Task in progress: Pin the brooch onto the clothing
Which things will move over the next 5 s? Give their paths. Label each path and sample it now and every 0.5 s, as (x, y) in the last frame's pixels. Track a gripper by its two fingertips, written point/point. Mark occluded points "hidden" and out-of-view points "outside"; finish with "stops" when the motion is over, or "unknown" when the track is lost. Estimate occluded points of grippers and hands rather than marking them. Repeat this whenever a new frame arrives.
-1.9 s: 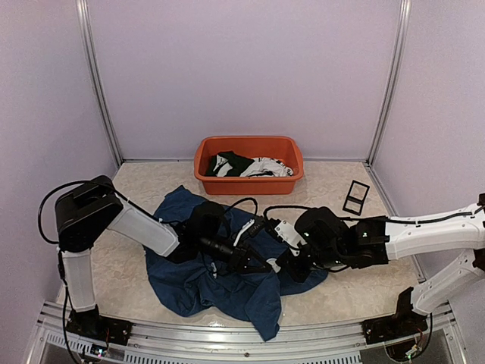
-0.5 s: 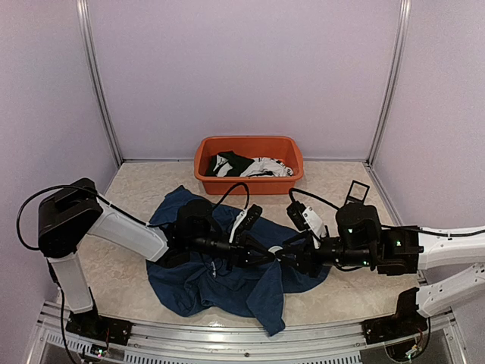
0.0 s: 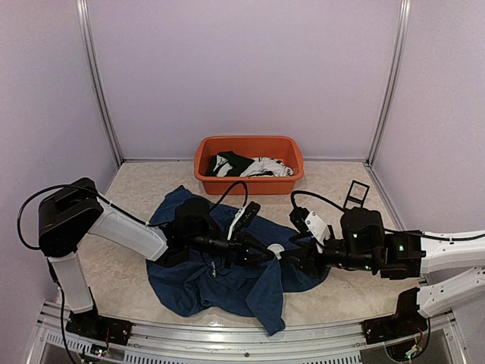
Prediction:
robot's right gripper: (281, 254)/(290, 241) (277, 253)/(285, 239) (274, 259)/(281, 244) (275, 256)/(279, 247) (275, 258)/(279, 247) (276, 258)/(279, 249) (276, 257)/(279, 249) (276, 255)/(278, 250) (274, 255)/(276, 252) (278, 252)/(285, 239) (273, 263)/(279, 250)

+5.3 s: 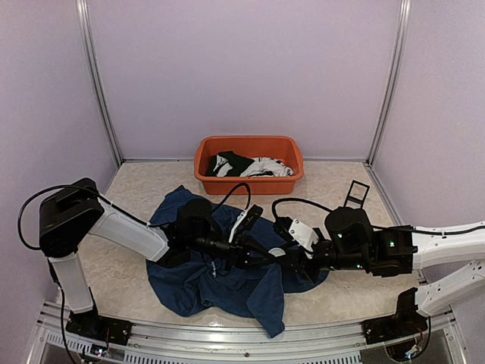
round white-backed brooch: (277, 255) (277, 256) (276, 258) (275, 257) (273, 253) (274, 248) (274, 250) (274, 257) (275, 264) (275, 268) (274, 269)
robot's left gripper: (274, 259)/(274, 260) (274, 260)/(274, 260) (274, 262)/(274, 263) (273, 261)/(273, 261) (271, 257)/(271, 258) (272, 252)/(272, 252) (273, 254)/(273, 255) (272, 262)/(272, 263) (272, 268)/(272, 269) (272, 272)/(271, 273) (271, 271)/(270, 273)
robot's right gripper: (275, 260)/(279, 251) (276, 259)/(280, 251) (277, 259)/(279, 254) (276, 257)/(278, 254) (275, 254)/(277, 251) (276, 246)/(279, 242) (284, 239)/(294, 223) (269, 258)/(275, 243) (280, 244)/(287, 228) (273, 264)/(277, 254) (275, 257)/(280, 246)

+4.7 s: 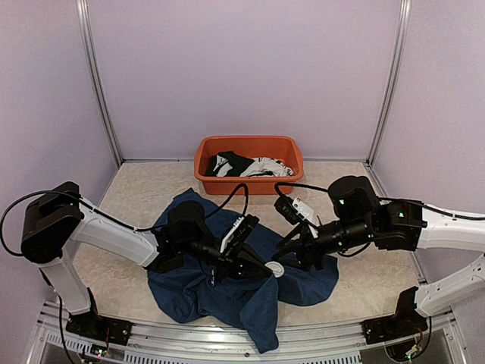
robot's left gripper: (271, 272)/(271, 273) (271, 271)/(270, 273) (271, 269)/(270, 272) (269, 258)/(266, 269) (273, 259)/(269, 274) (273, 261)/(271, 271) (274, 263)/(273, 268) (274, 265)/(274, 268) (276, 267)/(276, 269) (277, 268)/(277, 270) (276, 273)/(276, 275)
robot's right gripper: (273, 260)/(278, 248) (275, 260)/(278, 250) (273, 260)/(273, 260) (277, 258)/(277, 258) (275, 258)/(275, 258) (275, 257)/(275, 257) (274, 257)/(274, 257) (275, 258)/(275, 258) (276, 260)/(276, 260) (276, 262)/(276, 262) (276, 266)/(276, 266)

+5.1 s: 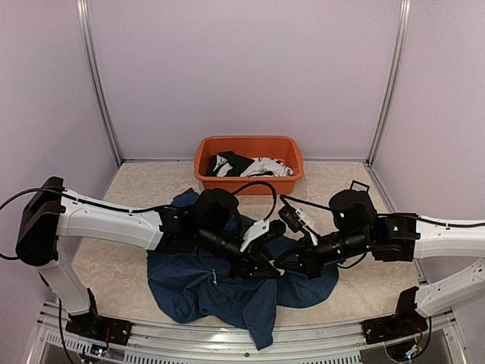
dark blue shirt: (229, 266) (229, 267) (229, 268) (230, 268) (230, 268) (231, 266) (232, 266) (238, 257) (237, 258) stops
round white-backed brooch: (277, 268) (274, 269) (264, 282) (261, 285) (261, 285) (262, 283) (263, 281) (299, 278) (297, 275) (296, 274) (298, 268)
yellow and blue brooch: (214, 278) (215, 278) (215, 278) (215, 278) (215, 278) (214, 276) (214, 275) (216, 271) (214, 267) stops
robot's left gripper: (279, 269)/(279, 276) (256, 246)/(258, 265) (191, 224)/(211, 232) (156, 234)/(180, 229) (154, 248)/(176, 239) (161, 240)/(180, 229) (157, 244)/(164, 239) (163, 236)/(164, 236) (144, 231)/(159, 219) (152, 239)/(171, 226) (162, 256)/(180, 243)
robot's right gripper: (275, 264)/(275, 264) (275, 262)/(275, 262) (251, 306)/(254, 290) (268, 219)/(286, 201) (280, 228)/(297, 222) (269, 241)/(280, 237) (279, 235)/(279, 235) (306, 201)/(306, 201) (298, 215)/(316, 205) (313, 247)/(333, 242) (320, 252)/(325, 251)

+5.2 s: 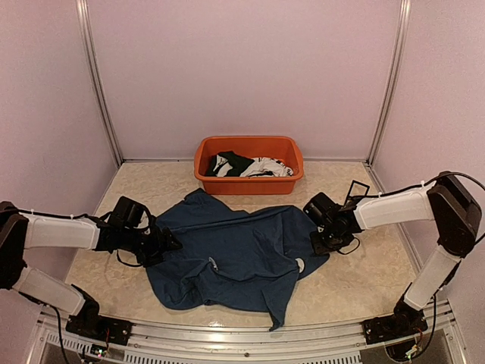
dark blue shirt: (233, 255) (235, 254) (235, 254) (234, 253) (235, 248) (235, 241) (232, 239) stops
round white-backed brooch: (299, 265) (301, 262) (298, 262) (297, 261) (296, 252) (293, 238) (288, 232) stops
yellow and blue brooch: (214, 264) (216, 264) (213, 264) (212, 263) (212, 259) (210, 251) (208, 249) (206, 249) (206, 250) (204, 250) (199, 251)
robot's left gripper: (164, 258)/(181, 246) (168, 254)/(168, 254) (162, 252)/(162, 252) (155, 250)/(156, 250) (157, 245)/(157, 245) (153, 243)/(153, 243) (140, 245)/(155, 231) (157, 252)/(179, 243) (169, 279)/(191, 285) (170, 287)/(170, 287) (155, 266)/(155, 266)
robot's right gripper: (322, 246)/(326, 245) (333, 222)/(337, 220) (319, 235)/(335, 228) (316, 239)/(316, 239) (326, 228)/(326, 228) (335, 212)/(335, 212) (315, 213)/(329, 205) (291, 255)/(304, 244) (290, 252)/(304, 243) (293, 266)/(305, 256) (296, 265)/(308, 254)

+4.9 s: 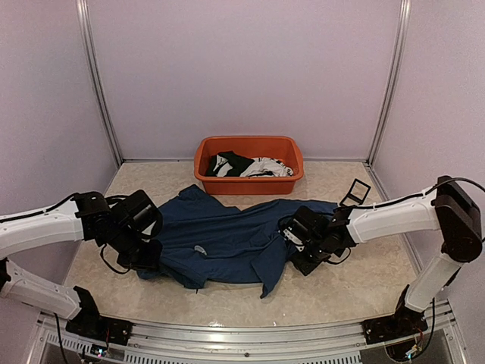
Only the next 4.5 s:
dark blue shirt: (231, 238) (231, 240) (233, 242) (235, 243) (234, 246) (233, 249) (233, 249) (233, 249) (235, 250) (235, 252)
round white-backed brooch: (286, 233) (283, 239) (282, 249) (282, 255) (283, 257) (283, 260) (283, 260) (282, 260) (282, 270) (280, 276)
yellow and blue brooch: (200, 250) (194, 250) (189, 245) (186, 241) (186, 251) (186, 261) (186, 262) (185, 265) (185, 269) (184, 270)
robot's left gripper: (157, 268)/(157, 268) (154, 266)/(154, 266) (145, 255)/(145, 254) (140, 251)/(141, 251) (133, 256)/(149, 249) (150, 261)/(167, 254) (166, 271)/(177, 268) (163, 278)/(172, 274) (158, 279)/(166, 275) (152, 267)/(172, 256)
robot's right gripper: (296, 266)/(309, 255) (286, 258)/(296, 249) (305, 255)/(305, 255) (328, 237)/(330, 236) (315, 236)/(330, 229) (318, 263)/(331, 264) (313, 262)/(327, 266) (315, 262)/(315, 262) (343, 266)/(343, 266) (330, 239)/(340, 239)

